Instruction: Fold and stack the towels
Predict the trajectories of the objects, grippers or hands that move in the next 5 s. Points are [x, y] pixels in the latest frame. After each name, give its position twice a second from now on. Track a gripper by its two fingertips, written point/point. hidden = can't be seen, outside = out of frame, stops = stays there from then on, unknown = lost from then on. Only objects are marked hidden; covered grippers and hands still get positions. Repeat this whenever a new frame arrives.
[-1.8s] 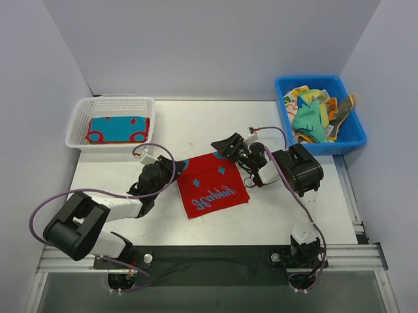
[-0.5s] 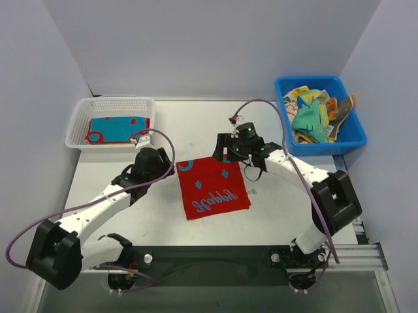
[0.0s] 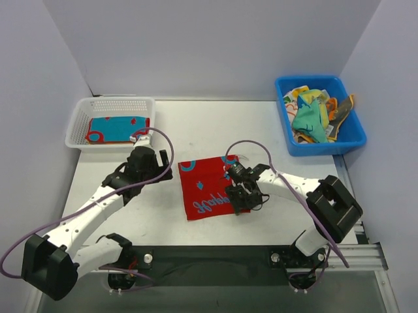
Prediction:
robot's left gripper: [150, 174]/[171, 169] [159, 172]/[179, 169] [174, 158]/[189, 159] [176, 163]/[188, 165] [175, 164]/[187, 166] [174, 163]/[187, 166] [179, 155]/[194, 158] [190, 160]/[199, 163] [189, 160]/[197, 163] [190, 160]/[192, 161] [191, 160]/[191, 160]
robot's right gripper: [237, 213]/[246, 209] [234, 218]/[246, 212] [240, 161]/[250, 157] [242, 163]/[248, 159] [243, 166]/[247, 164] [246, 166]/[246, 166] stops

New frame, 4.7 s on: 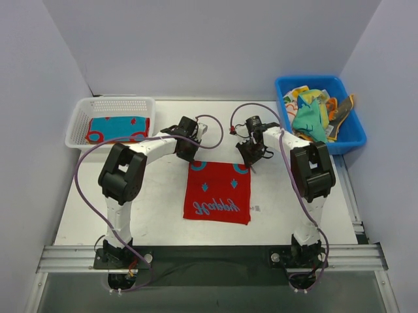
red and navy towel: [217, 192] [216, 181] [215, 170] [214, 170] [214, 177] [214, 185] [213, 178] [211, 177] [212, 178] [214, 178] [216, 178]
robot's left gripper: [192, 161]/[192, 161] [187, 155]/[187, 155] [186, 139]/[186, 139] [184, 151]/[184, 151] [181, 180]/[181, 180] [183, 194]/[183, 194] [182, 182]/[182, 182] [171, 179]/[186, 177] [193, 179]/[200, 177] [190, 195]/[194, 194] [190, 174]/[202, 168]
robot's right gripper: [246, 165]/[246, 165] [244, 158]/[244, 158] [244, 140]/[244, 140] [245, 152]/[245, 152] [244, 175]/[244, 175] [243, 191]/[243, 191] [242, 182]/[242, 182] [236, 174]/[242, 172] [224, 175]/[228, 176] [234, 189]/[235, 190] [222, 164]/[233, 167]

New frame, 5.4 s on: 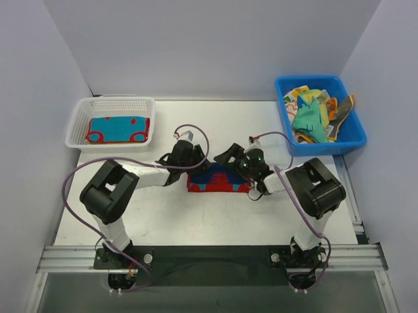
robot's left gripper: [201, 166]/[211, 163] [196, 169]/[202, 165] [195, 166]/[203, 162] [195, 188]/[199, 186] [193, 192]/[195, 190] [199, 175]/[206, 172] [197, 187]/[201, 185] [180, 182]/[196, 175] [130, 178]/[149, 167] [132, 185]/[151, 176] [150, 189]/[167, 178]
robot's right gripper: [217, 160]/[227, 164] [233, 158]/[242, 163] [236, 150]/[243, 154] [232, 174]/[235, 176] [247, 184]/[248, 185] [249, 183]/[251, 185] [250, 181]/[252, 183] [237, 172]/[247, 172] [196, 195]/[204, 183] [195, 196]/[197, 191] [202, 193]/[203, 193]

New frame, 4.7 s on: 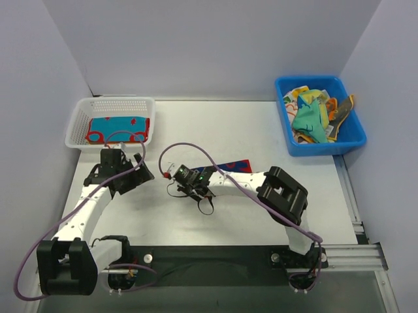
red and navy towel: [223, 179] [221, 178] [216, 179] [205, 168] [193, 157] [170, 147] [143, 136] [121, 128] [120, 128] stops
robot's left gripper: [135, 187]/[153, 176] [168, 187]/[183, 176] [183, 185]/[198, 174] [190, 182]/[191, 181] [180, 155]/[181, 155] [131, 113]/[132, 113] [96, 107]/[98, 106] [94, 123]/[106, 121] [70, 120]/[91, 118] [122, 120]/[127, 119] [142, 132]/[147, 131]
robot's right gripper: [197, 192]/[197, 192] [201, 189]/[201, 188] [194, 187]/[194, 187] [194, 189]/[194, 188] [195, 191]/[208, 179] [205, 193]/[220, 179] [204, 195]/[219, 181] [204, 197]/[218, 183] [204, 197]/[219, 183] [208, 193]/[223, 179] [214, 195]/[230, 182]

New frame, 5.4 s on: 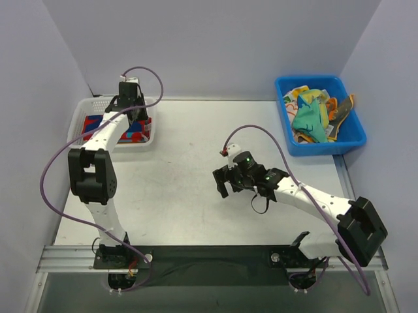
green, yellow and blue towel: [311, 117] [311, 117] [311, 117] [311, 117] [312, 117] [313, 117] [304, 126] [279, 149] [254, 173] [243, 183] [243, 183]
robot's left gripper: [137, 117]/[144, 116] [147, 124]/[149, 123] [139, 105]/[147, 103] [109, 120]/[133, 115] [138, 168]/[161, 169] [138, 168]/[160, 169] [137, 166]/[160, 167] [137, 166]/[160, 167] [136, 164]/[159, 165] [148, 168]/[169, 168] [132, 174]/[154, 170]
robot's right gripper: [218, 188]/[235, 176] [225, 189]/[243, 178] [232, 181]/[251, 170] [277, 122]/[300, 124] [305, 119]/[322, 126] [308, 121]/[309, 121] [320, 72]/[321, 72] [278, 19]/[279, 19] [252, 147]/[254, 147] [262, 194]/[280, 193] [205, 166]/[214, 157]

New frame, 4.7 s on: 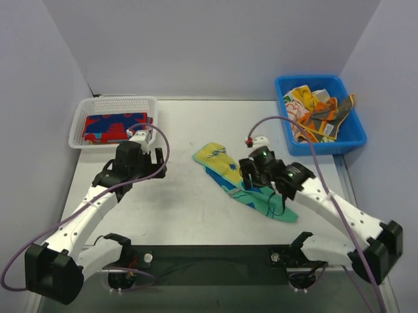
robot's left gripper: [144, 168]/[166, 168] [131, 174]/[152, 170] [131, 174]/[153, 169] [133, 173]/[154, 168] [150, 170]/[170, 165] [179, 162]/[196, 156] [179, 166]/[195, 161] [186, 164]/[202, 160] [201, 137]/[214, 141] [205, 144]/[213, 149] [200, 166]/[210, 169]
robot's right gripper: [244, 180]/[258, 174] [193, 164]/[200, 155] [190, 160]/[196, 151] [194, 155]/[194, 155] [213, 128]/[213, 127] [221, 141]/[222, 140] [236, 136]/[237, 136] [250, 156]/[250, 156] [248, 157]/[248, 157] [243, 157]/[244, 157] [241, 158]/[242, 158]

